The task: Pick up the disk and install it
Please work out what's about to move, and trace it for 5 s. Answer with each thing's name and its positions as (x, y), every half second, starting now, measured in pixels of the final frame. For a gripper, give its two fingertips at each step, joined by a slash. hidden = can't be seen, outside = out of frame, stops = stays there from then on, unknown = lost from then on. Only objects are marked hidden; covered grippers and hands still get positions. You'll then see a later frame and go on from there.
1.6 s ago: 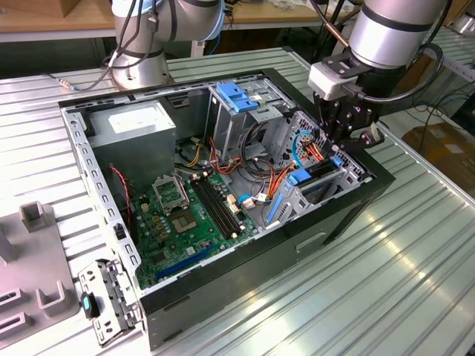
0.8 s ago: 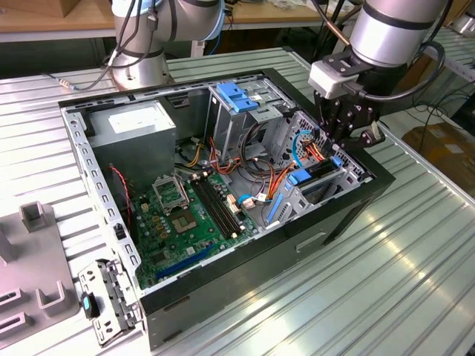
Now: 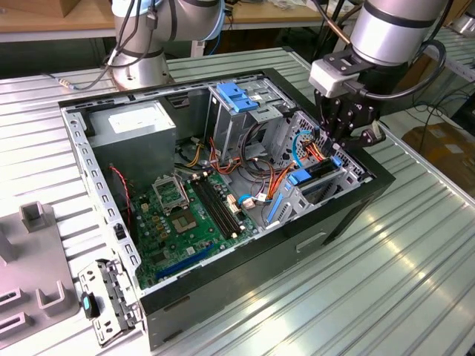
gripper: (330, 152)/(331, 153) (331, 152)/(331, 152) (330, 152)/(330, 153) (327, 154)/(327, 154) (329, 150)/(329, 150) (333, 143)/(333, 143) (329, 143)/(329, 143) (325, 138)/(325, 138) (320, 129)/(320, 130) stops

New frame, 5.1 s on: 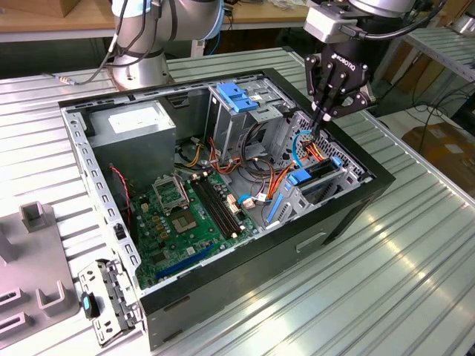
gripper: (319, 126)/(320, 127) (316, 124)/(322, 129) (315, 125)/(321, 130) (313, 126)/(319, 131) (312, 130)/(318, 135) (313, 134)/(318, 138) (316, 140)/(317, 140) (318, 142)/(319, 143) (315, 142)/(324, 148) (318, 145)/(321, 147) (318, 146)/(321, 148)

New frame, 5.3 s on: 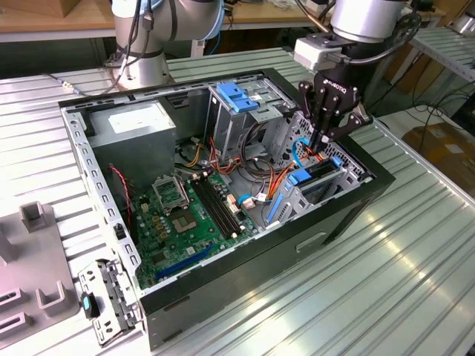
gripper: (318, 147)/(320, 149) (320, 151)/(322, 154) (321, 155)/(323, 157) (318, 155)/(321, 158) (318, 155)/(321, 158) (318, 155)/(321, 158) (318, 156)/(321, 158) (318, 158)/(321, 160) stops

